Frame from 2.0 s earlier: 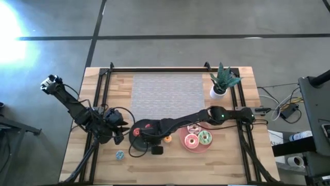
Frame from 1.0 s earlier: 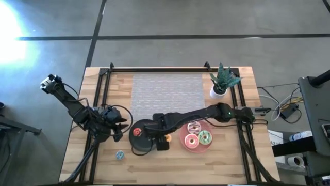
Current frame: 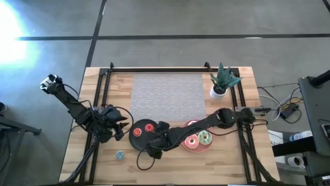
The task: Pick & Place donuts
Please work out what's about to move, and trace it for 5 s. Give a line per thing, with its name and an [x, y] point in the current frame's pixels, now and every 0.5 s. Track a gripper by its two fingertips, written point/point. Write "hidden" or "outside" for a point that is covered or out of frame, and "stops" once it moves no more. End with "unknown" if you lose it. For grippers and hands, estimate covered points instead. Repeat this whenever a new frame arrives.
small white-iced donut: hidden hidden hidden hidden [167, 137] [167, 137] [166, 135] [162, 123] [157, 103] [153, 95] [152, 94]
robot's left gripper: [127, 119]/[129, 123] [127, 120]/[128, 123] [128, 118]/[130, 121] [129, 116]/[131, 119] [129, 117]/[131, 119] [129, 116]/[131, 119] [129, 116]/[131, 119] [129, 116]/[131, 119] [141, 117]/[142, 121] [141, 101]/[143, 105] [145, 95]/[148, 99]
robot's right gripper: [153, 141]/[155, 135] [157, 139]/[159, 133] [169, 134]/[171, 128] [175, 140]/[176, 133] [169, 149]/[169, 142] [167, 145]/[167, 139] [167, 143]/[167, 137] [165, 137]/[165, 137] [157, 102]/[157, 102] [153, 93]/[153, 93] [152, 92]/[152, 92]

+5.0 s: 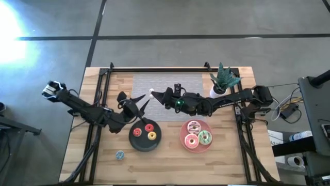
small white-iced donut: [152, 94] [152, 92] [152, 92] [152, 92] [152, 92] [152, 92] [152, 92] [149, 97] [144, 130] [147, 142] [148, 142]
robot's left gripper: [145, 95]/[148, 99] [146, 94]/[150, 98] [145, 92]/[149, 96] [147, 93]/[151, 98] [149, 93]/[153, 97] [149, 91]/[153, 95] [151, 93]/[151, 93] [147, 94]/[147, 94] [140, 134]/[140, 134] [145, 142]/[145, 142] [147, 141]/[147, 141]
robot's right gripper: [152, 92]/[152, 92] [152, 91]/[152, 91] [152, 91]/[152, 92] [152, 91]/[152, 91] [152, 91]/[152, 91] [152, 91]/[152, 91] [150, 92]/[152, 93] [161, 101]/[164, 100] [175, 98]/[179, 96] [173, 100]/[177, 98] [173, 101]/[177, 99]

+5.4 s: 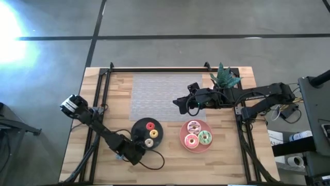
small blue donut: [120, 155] [120, 155] hidden hidden hidden [141, 139] stops
robot's left gripper: [147, 140]/[146, 144] [129, 150]/[129, 155] [121, 152]/[122, 155] [120, 152]/[121, 155] [130, 154]/[130, 154] [141, 136]/[141, 136] [141, 138]/[142, 140] [138, 134]/[139, 137] [140, 132]/[140, 135] [131, 119]/[130, 122] [123, 109]/[123, 112]
robot's right gripper: [173, 102]/[177, 100] [173, 102]/[177, 100] [173, 102]/[177, 100] [173, 102]/[177, 100] [173, 102]/[177, 100] [173, 102]/[177, 100] [174, 102]/[177, 100] [175, 104]/[178, 100] [181, 122]/[183, 117] [202, 114]/[201, 110] [205, 115]/[205, 111]

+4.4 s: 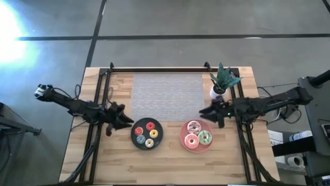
robot's left gripper: [133, 122]/[132, 125] [125, 110]/[124, 113] [121, 106]/[120, 109] [121, 107]/[121, 110] [127, 102]/[128, 105] [130, 105]/[130, 108] stops
robot's right gripper: [198, 117]/[198, 113] [206, 113]/[205, 110] [204, 120]/[204, 115] [204, 120]/[204, 115] [204, 120]/[204, 115] [204, 120]/[204, 115] [204, 120]/[204, 115] [204, 121]/[204, 116] [210, 118]/[209, 111] [210, 121]/[208, 114] [209, 122]/[207, 115]

